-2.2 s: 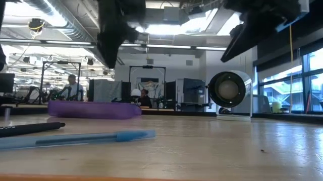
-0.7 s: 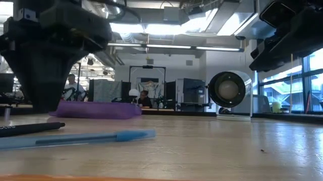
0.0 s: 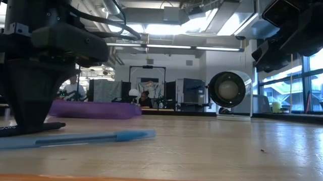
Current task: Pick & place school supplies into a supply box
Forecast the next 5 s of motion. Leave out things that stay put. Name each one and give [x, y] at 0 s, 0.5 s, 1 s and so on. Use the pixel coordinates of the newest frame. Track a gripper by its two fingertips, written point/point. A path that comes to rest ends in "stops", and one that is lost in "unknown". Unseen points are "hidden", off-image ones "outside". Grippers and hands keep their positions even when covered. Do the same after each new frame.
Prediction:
black pen: [28, 129] [33, 129] [59, 112] [85, 95] [99, 90] [94, 104] [91, 113] stops
robot's left gripper: [26, 126]/[34, 128] [21, 132]/[23, 133] [52, 106]/[53, 106] [111, 78]/[111, 78] [110, 92]/[110, 92] [105, 101]/[105, 102] [103, 91]/[104, 92] [144, 39]/[145, 35] outside outside [142, 83]/[142, 68]
robot's right gripper: [280, 53]/[256, 68] [289, 50]/[262, 66] [288, 50]/[261, 66] [288, 51]/[261, 66] [290, 56]/[263, 71] [290, 56]/[263, 71] [290, 56]/[263, 71] [291, 57]/[264, 72] [290, 57]/[264, 73] [290, 57]/[264, 73] [287, 58]/[262, 73]

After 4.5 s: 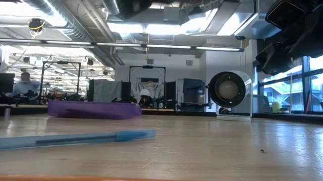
blue pen: [75, 139] [75, 139] [75, 139] [75, 139] [70, 137] [63, 111] [65, 89] [81, 96] [97, 103] hidden hidden
robot's left gripper: outside [142, 83]/[142, 68] [133, 122]/[133, 124] [124, 136]/[126, 142] [100, 143]/[97, 147] [95, 143]/[95, 144] [110, 68]/[110, 68] [119, 83]/[119, 83] [115, 105]/[115, 105] [112, 111]/[112, 111] [111, 94]/[112, 94]
robot's right gripper: [290, 57]/[264, 73] [287, 58]/[262, 73] [287, 58]/[263, 73] [286, 61]/[262, 75] [286, 62]/[262, 75] [287, 64]/[263, 77] [288, 65]/[263, 78] [285, 72]/[262, 81] [287, 75]/[264, 84] stops

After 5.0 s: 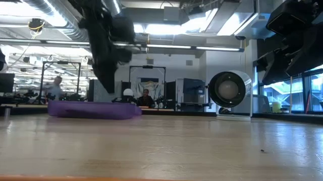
orange pencil: [78, 179] [78, 179] [78, 179] [78, 179] [78, 179] [78, 179] [78, 179] [78, 179] [83, 177] [99, 150] [82, 75]
robot's left gripper: [111, 94]/[112, 94] [141, 18]/[139, 10] outside outside outside outside outside outside outside outside outside
robot's right gripper: [287, 75]/[264, 84] [287, 75]/[264, 84] [272, 72]/[256, 82] [271, 71]/[256, 82] [271, 71]/[256, 82] [263, 72]/[251, 81] stops

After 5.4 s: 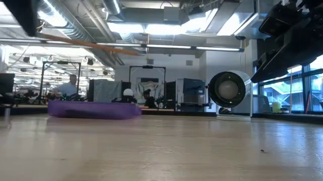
orange pencil: [76, 43] [85, 71] [93, 95] [97, 101] hidden hidden hidden hidden hidden hidden hidden
purple supply box: [94, 110] [94, 110] [94, 110] [95, 110] [95, 110] [95, 110] [95, 110] [82, 111] [67, 113] [61, 115] [61, 115]
robot's left gripper: [31, 35]/[31, 35] [50, 61]/[50, 61] [60, 92]/[60, 92] [70, 98]/[70, 98] [71, 98]/[71, 98] [85, 90]/[86, 90] [97, 103]/[97, 103] [86, 113]/[86, 113] [56, 104]/[56, 104] [47, 71]/[47, 71] [9, 77]/[9, 77]
robot's right gripper: [263, 72]/[252, 81] [268, 74]/[254, 83] [268, 74]/[254, 83] [263, 70]/[250, 79] [262, 66]/[250, 77] [263, 66]/[250, 77] [250, 41]/[237, 54] [250, 41]/[236, 53] [234, 39]/[224, 52] [182, 81]/[181, 86] [148, 106]/[154, 105]

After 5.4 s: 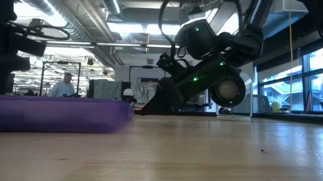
purple supply box: [61, 115] [61, 115] [61, 115] [63, 115] [66, 112] [68, 109] [67, 105] [58, 99] [46, 90] [34, 80] [35, 72]
robot's left gripper: outside [17, 118]/[17, 118] [33, 118]/[33, 118] [35, 119]/[35, 119] [35, 112]/[35, 112] [43, 99]/[43, 99] [50, 83]/[50, 83] [60, 63]/[60, 63] [60, 60]/[60, 60] [62, 56]/[62, 56] [86, 29]/[86, 29]
robot's right gripper: [140, 113]/[147, 111] [133, 121]/[140, 118] [131, 119]/[138, 115] [131, 119]/[136, 114] [130, 116]/[135, 108] [128, 112]/[132, 103] [125, 102]/[130, 91] [120, 91]/[123, 74] [115, 69]/[115, 42] [81, 25]/outside outside

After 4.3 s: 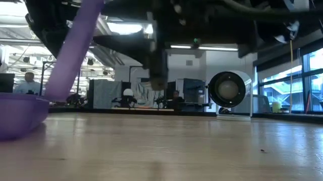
purple supply box: [38, 84] [29, 74] [44, 69] [46, 121] [46, 121] [46, 121] [65, 121] [98, 123] [116, 99] [116, 109] [115, 105]
robot's left gripper: [60, 60]/[60, 60] [80, 36]/[80, 36] [86, 29]/[86, 29] [85, 28]/[85, 28] outside outside outside outside outside outside outside
robot's right gripper: [96, 42]/[100, 14] [60, 12]/outside outside outside [117, 59]/[113, 56] [161, 93]/[151, 88] [207, 128]/[188, 127] [224, 132]/[210, 138] [218, 128]/[205, 130] [217, 103]/[204, 109] [203, 45]/[189, 59]

